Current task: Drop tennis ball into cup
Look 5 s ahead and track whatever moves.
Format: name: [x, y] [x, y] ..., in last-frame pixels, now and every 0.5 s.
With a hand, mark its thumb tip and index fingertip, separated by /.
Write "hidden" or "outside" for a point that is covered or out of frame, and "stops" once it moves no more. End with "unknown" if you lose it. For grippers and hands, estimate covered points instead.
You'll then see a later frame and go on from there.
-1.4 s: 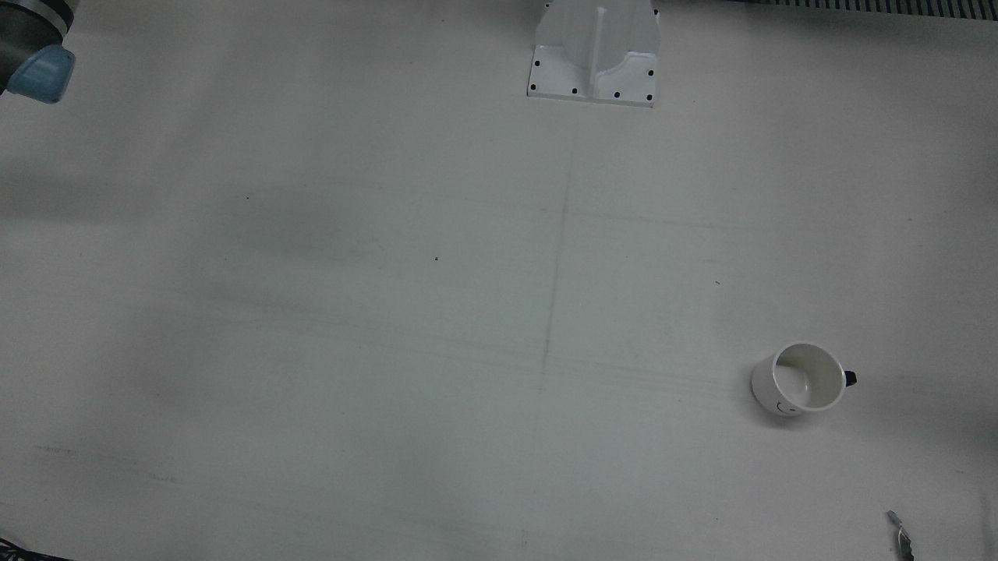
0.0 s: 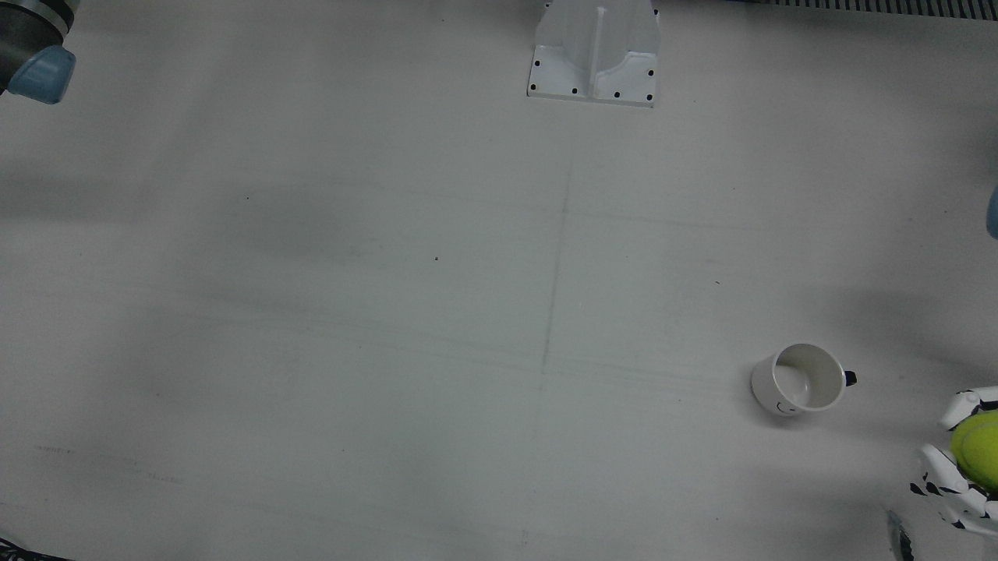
yellow-green tennis ball: [989, 450] [928, 406] [867, 362] [840, 338] [854, 339] [868, 340] [870, 342] [871, 344] [872, 346] [873, 349] [879, 352]
white five-fingered robot hand: [947, 424]/[925, 449] [890, 381]/[861, 402] [833, 338]/[798, 354] [810, 314]/[769, 348] [825, 314]/[778, 390] [839, 313]/[788, 432] [844, 312]/[792, 437] [848, 310]/[796, 440] [851, 309]/[799, 443] [851, 312]/[806, 447] [858, 314]/[812, 451]

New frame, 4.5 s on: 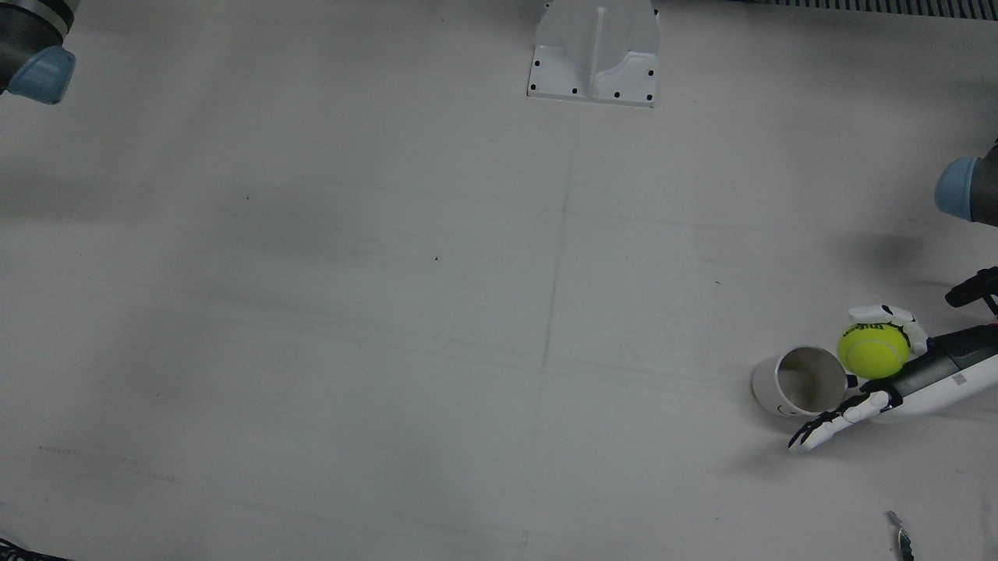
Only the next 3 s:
yellow-green tennis ball: [873, 349] [879, 352] [881, 356] [875, 361] [859, 367] [819, 376] [797, 380]
white five-fingered robot hand: [851, 312]/[806, 447] [858, 314]/[812, 451] [860, 316]/[812, 452] [854, 319]/[804, 448] [864, 330]/[821, 460] [912, 361]/[892, 506] [937, 377]/[931, 531]

